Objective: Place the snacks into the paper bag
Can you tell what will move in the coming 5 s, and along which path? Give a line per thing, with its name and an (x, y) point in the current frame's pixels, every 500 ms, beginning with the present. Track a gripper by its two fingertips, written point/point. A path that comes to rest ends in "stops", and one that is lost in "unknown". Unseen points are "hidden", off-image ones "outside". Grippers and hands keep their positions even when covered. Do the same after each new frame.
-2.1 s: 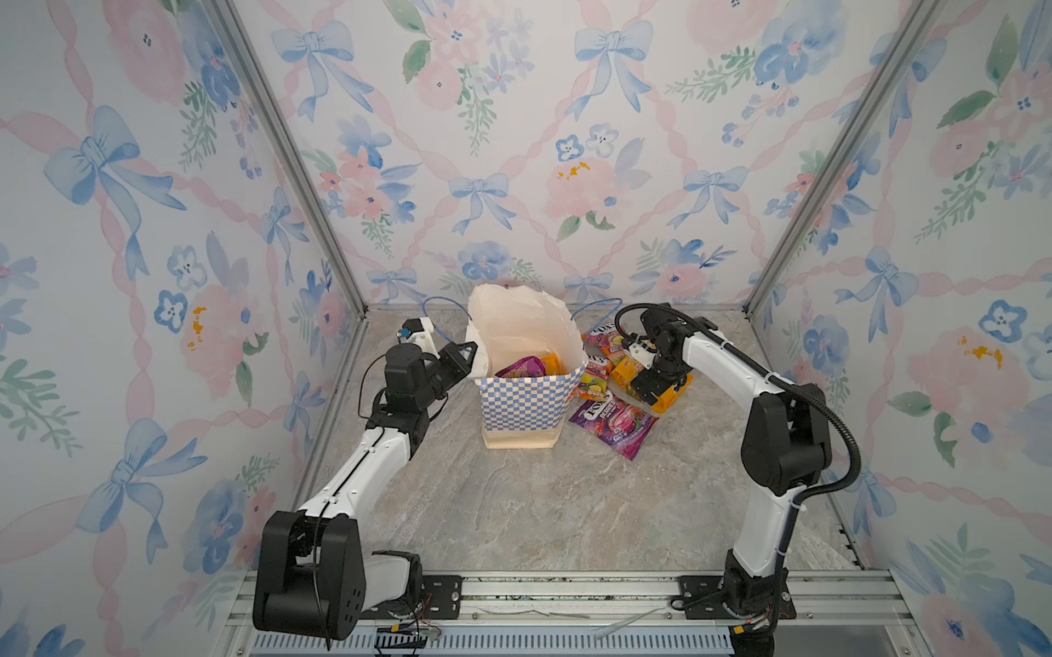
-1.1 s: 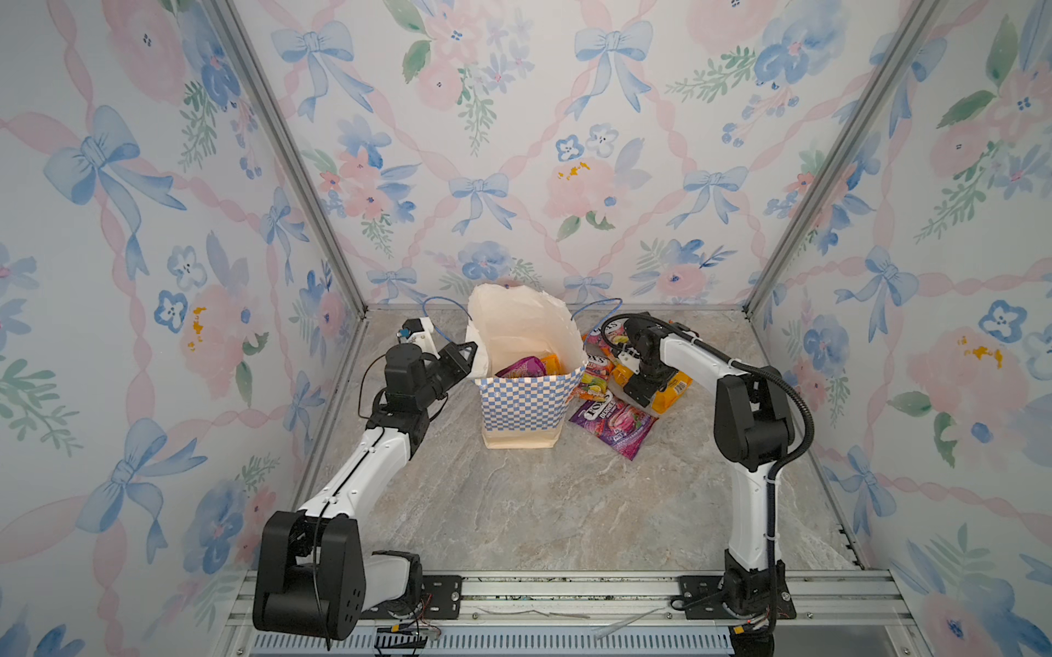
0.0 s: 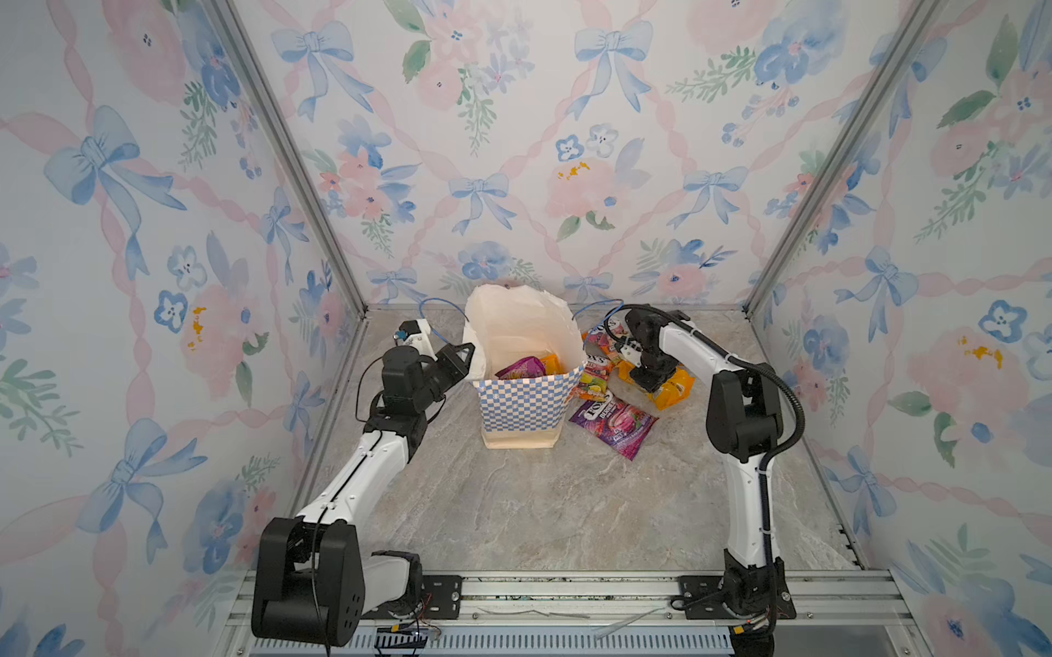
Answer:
yellow snack bag: (653, 384) (654, 388) (649, 401) (669, 366) (686, 328) (653, 307) (604, 301) (588, 291) (570, 288) (551, 289) (523, 308)
robot's right gripper: (650, 392)/(659, 384) (652, 396)/(657, 393) (651, 405)/(654, 405) (673, 372)/(675, 372) (705, 325)/(706, 325) (658, 316)/(660, 315) (591, 318)/(592, 317) (585, 299)/(587, 298) (570, 299)/(572, 298) (552, 297)/(553, 297) (518, 316)/(519, 316)

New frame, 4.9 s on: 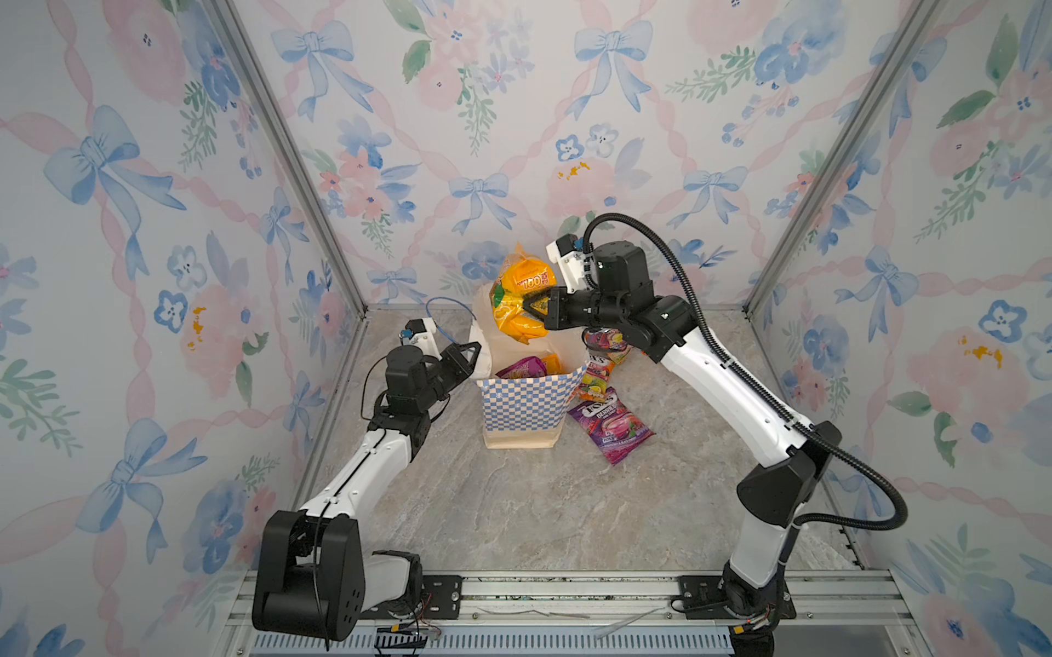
yellow snack bag: (523, 297) (525, 323) (528, 323) (526, 325) (518, 316) (515, 341) stops
robot's right gripper: (523, 304)/(524, 304) (528, 330)/(529, 330) (535, 336)/(537, 336) (537, 330)/(538, 329) (533, 324)/(535, 322) (522, 324)/(537, 306) (529, 316)/(557, 293) (612, 339)/(656, 323) (621, 366)/(664, 359) (610, 372)/(655, 367) (605, 385)/(648, 379)

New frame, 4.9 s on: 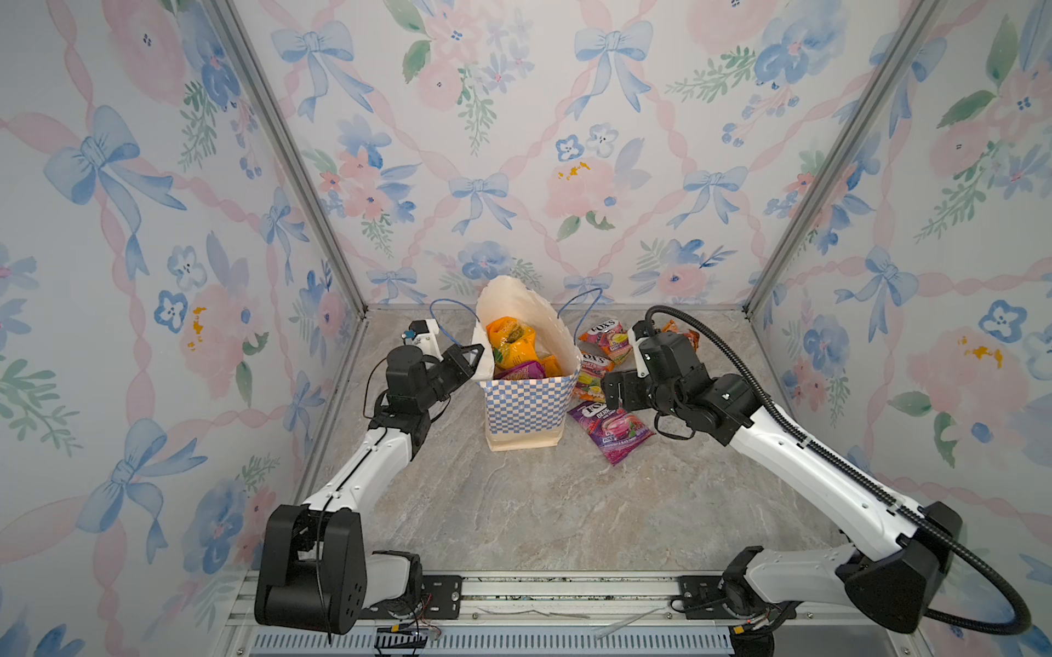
purple Fox's candy bag: (610, 427) (610, 427) (610, 427) (610, 427) (609, 427) (608, 426) (608, 423) (611, 414) (618, 401) (625, 389) (637, 374)
robot's right gripper: (603, 382)/(648, 376) (623, 417)/(662, 414) (617, 432)/(653, 427) (607, 420)/(639, 415) (604, 426)/(635, 419) (596, 431)/(629, 420) (605, 428)/(624, 423) (609, 423)/(616, 422) (623, 419)/(625, 419) (630, 402)/(631, 402) (647, 380)/(648, 380)

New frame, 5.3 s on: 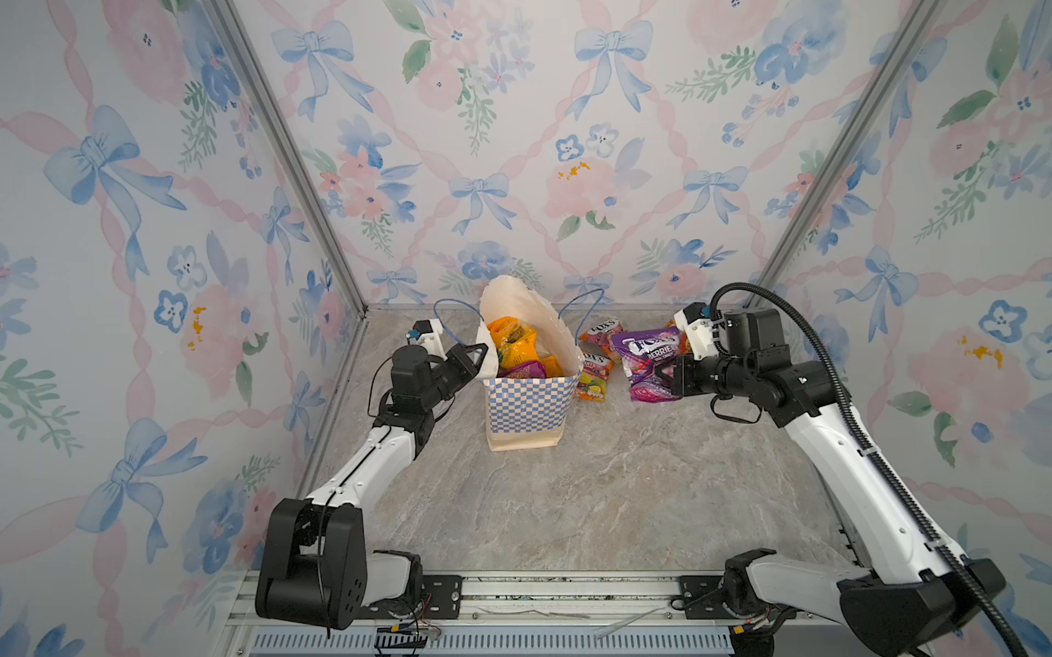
purple Fox's candy bag: (649, 363) (646, 321) (587, 294) (531, 288) (522, 308) (518, 342) (520, 358) (521, 366) (522, 378) stops
robot's right gripper: (657, 369)/(658, 369) (647, 328)/(648, 328) (588, 300)/(589, 300) (534, 293)/(536, 293) (527, 309)/(528, 309) (524, 343)/(525, 343) (530, 364)/(531, 364) (536, 366)/(537, 366) (530, 375)/(534, 375) (519, 381)/(540, 380) (506, 363)/(539, 354)

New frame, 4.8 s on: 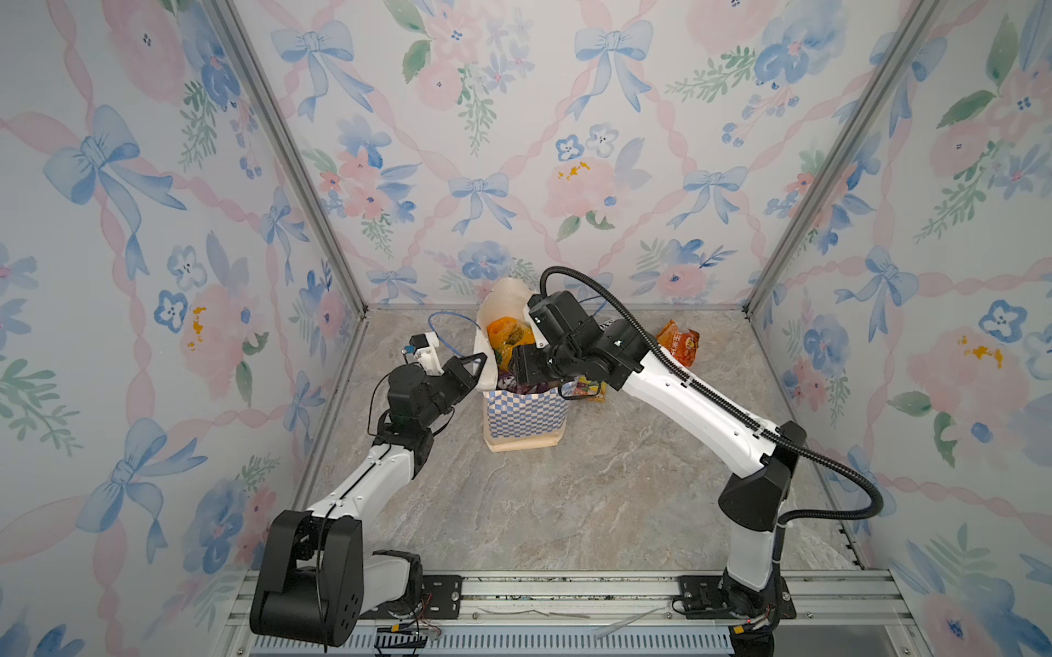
orange Fox's candy bag: hidden hidden (610, 342) (610, 342) (610, 342) (610, 342) (610, 342) (610, 342) (612, 350) (617, 373) (621, 378)
robot's right gripper: (509, 368)/(537, 364) (539, 359)/(578, 339) (648, 368)/(696, 359) (648, 356)/(698, 356) (659, 318)/(703, 324) (641, 301)/(676, 313) (608, 301)/(635, 316) (599, 300)/(626, 310) (598, 339)/(627, 348) (603, 378)/(637, 380) (615, 373)/(654, 369)

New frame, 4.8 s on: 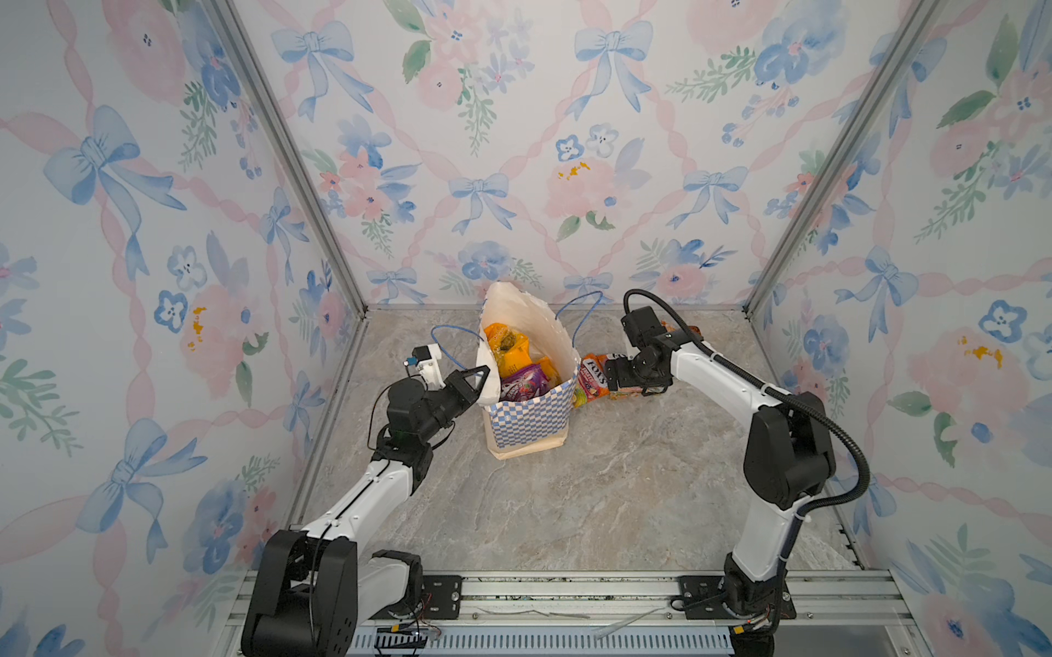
orange Fox's candy bag: (620, 378) (624, 379) (626, 379) (626, 379) (627, 379) (628, 377) (628, 376) (625, 376) (632, 348) (635, 315) (607, 300)
robot's right gripper: (611, 382)/(649, 379) (607, 358)/(645, 355) (612, 373)/(648, 371) (611, 379)/(647, 378) (610, 380)/(643, 381) (616, 380)/(641, 381) (622, 379)/(635, 380) (625, 381)/(630, 382) (626, 358)/(631, 359) (641, 311)/(643, 312) (647, 292)/(649, 292)

